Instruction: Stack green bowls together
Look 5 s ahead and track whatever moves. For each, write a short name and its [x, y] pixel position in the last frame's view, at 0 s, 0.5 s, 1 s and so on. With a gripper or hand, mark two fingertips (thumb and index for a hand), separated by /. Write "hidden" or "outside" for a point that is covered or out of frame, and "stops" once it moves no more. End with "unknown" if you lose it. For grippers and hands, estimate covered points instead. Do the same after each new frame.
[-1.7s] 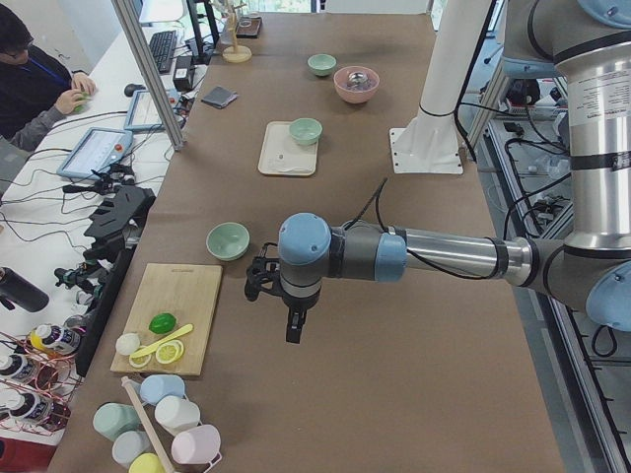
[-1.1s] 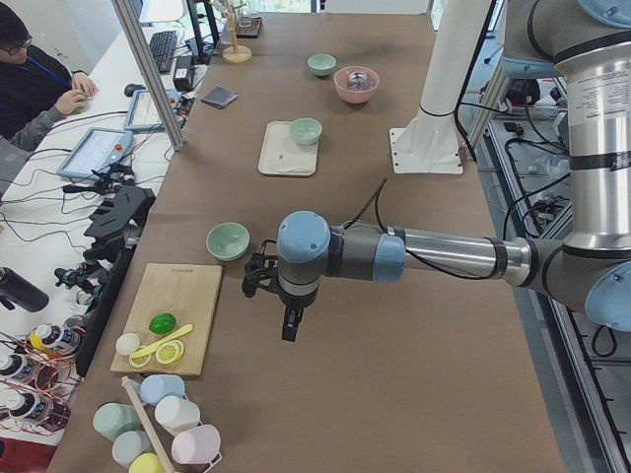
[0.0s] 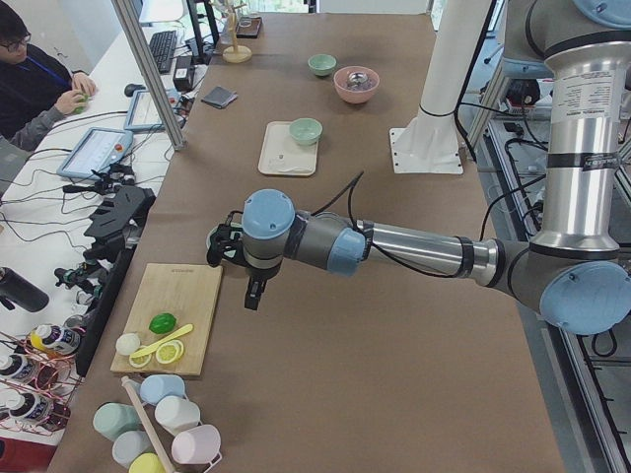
robot's left gripper: [254, 304]/[265, 269] [245, 289]/[259, 258] [230, 260]/[242, 233] [227, 254]/[234, 231] [227, 261]/[234, 243] [227, 262]/[232, 250] [227, 260]/[229, 255] stops
robot's right gripper: [311, 14]/[306, 6] [309, 22]/[303, 14] [301, 32]/[296, 23] [296, 41]/[293, 32] stops

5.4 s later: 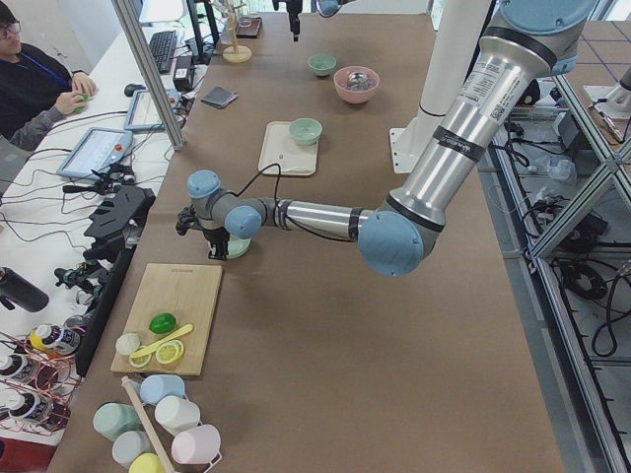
green bowl: [230, 239] [231, 237] [232, 235] [240, 208] [251, 176] [262, 148] [277, 134] [292, 121] [298, 117] [301, 121] [304, 124]
hand on the right: [82, 92]/[91, 96] [82, 92]/[91, 96] [82, 92]/[91, 96] [82, 92]/[91, 96] [82, 92]/[91, 96] [82, 92]/[91, 96] [82, 92]/[91, 96] [82, 92]/[91, 96] [82, 92]/[91, 96] [70, 68]/[73, 67] [58, 44]/[55, 37]
robot's left gripper: [224, 261]/[226, 256] [225, 259]/[227, 255] [226, 254]/[226, 253] [226, 233]/[226, 231] [245, 194]/[245, 193] [269, 156]/[269, 155] [285, 136]/[285, 135] [299, 132]/[298, 131] [305, 128]/[305, 128] [311, 132]/[310, 131] [313, 134]/[312, 133]

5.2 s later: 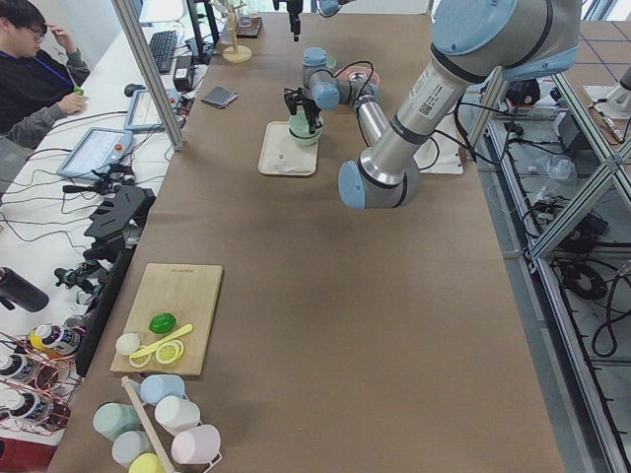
robot's left gripper: [312, 134]/[312, 134] [312, 136]/[312, 135] [311, 138]/[311, 137] [311, 137]/[311, 137] [312, 137]/[311, 136] [311, 136]/[306, 121] [304, 150]/[302, 131] [290, 182]/[293, 162] [285, 200]/[289, 179] stops
robot's right gripper: [296, 43]/[293, 33] [296, 42]/[293, 33] [296, 42]/[293, 33] [296, 42]/[293, 33] [296, 43]/[293, 33] [296, 43]/[293, 34] [300, 44]/[299, 35] [313, 51]/[312, 42] [319, 58]/[319, 49] [321, 59]/[320, 54] [322, 58]/[321, 58]

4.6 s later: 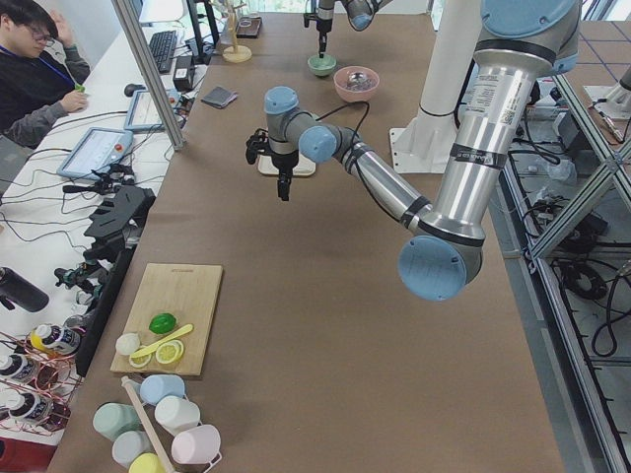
green bowl: [321, 65] [322, 65] [311, 68] [300, 68] [288, 70] [286, 82] [295, 98] [301, 108] [305, 115] stops
robot's left gripper: [285, 200]/[289, 179] [285, 199]/[289, 177] [279, 201]/[284, 178] [265, 242]/[277, 218] [271, 304]/[285, 273] [274, 318]/[288, 285] [276, 320]/[290, 287] [277, 321]/[291, 288] stops
robot's right gripper: [321, 59]/[321, 55] [322, 58]/[321, 58] [314, 61]/[314, 60] [298, 60]/[298, 60] [286, 60]/[286, 60] [288, 73]/[289, 73] [301, 93]/[301, 92] [306, 102]/[306, 102] [308, 107]/[308, 106] stops

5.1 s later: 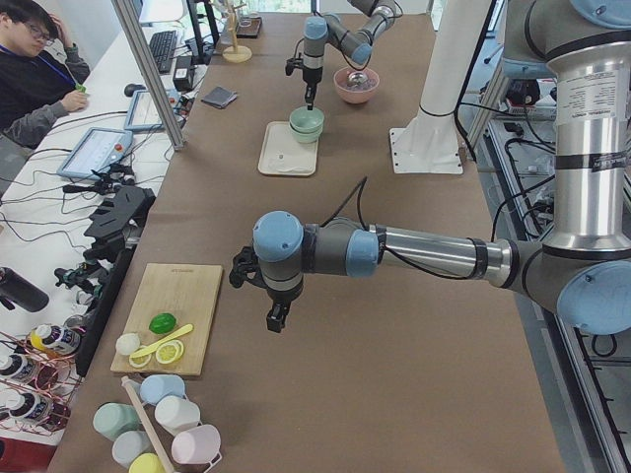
hand on the right: [54, 30]/[49, 15] [54, 32]/[49, 19] [53, 35]/[48, 23] [53, 37]/[48, 25] [53, 38]/[48, 27] [53, 38]/[47, 27] [53, 36]/[48, 24] [53, 34]/[48, 21] [53, 35]/[48, 23] [53, 38]/[48, 27] [53, 39]/[48, 29]
robot's right gripper: [309, 111]/[309, 111] [308, 112]/[309, 111] [308, 113]/[308, 112] [308, 113]/[308, 113] [307, 114]/[307, 114] [307, 114]/[308, 114] [308, 114]/[308, 114] [307, 114]/[307, 114] [305, 115]/[306, 111] [301, 114]/[304, 103] [288, 96]/[291, 85]

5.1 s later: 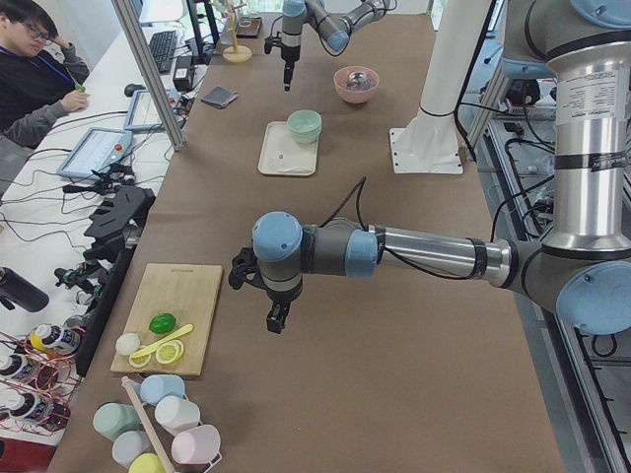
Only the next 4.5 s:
hand on the right: [53, 39]/[48, 30] [53, 39]/[48, 30] [54, 34]/[49, 22] [55, 28]/[49, 15] [55, 30]/[49, 17] [55, 34]/[49, 23] [54, 39]/[48, 29] stops
robot's left gripper: [281, 326]/[293, 292] [286, 331]/[297, 296] [287, 332]/[299, 298] [290, 338]/[300, 303] [291, 339]/[301, 304] [289, 339]/[299, 304] [287, 338]/[297, 302] [287, 338]/[297, 302] [287, 339]/[297, 304] [291, 342]/[300, 306]
robot's right gripper: [286, 91]/[289, 80] [284, 58]/[285, 48] [301, 27]/[300, 18] [321, 12]/[321, 3] [326, 6]/outside stops

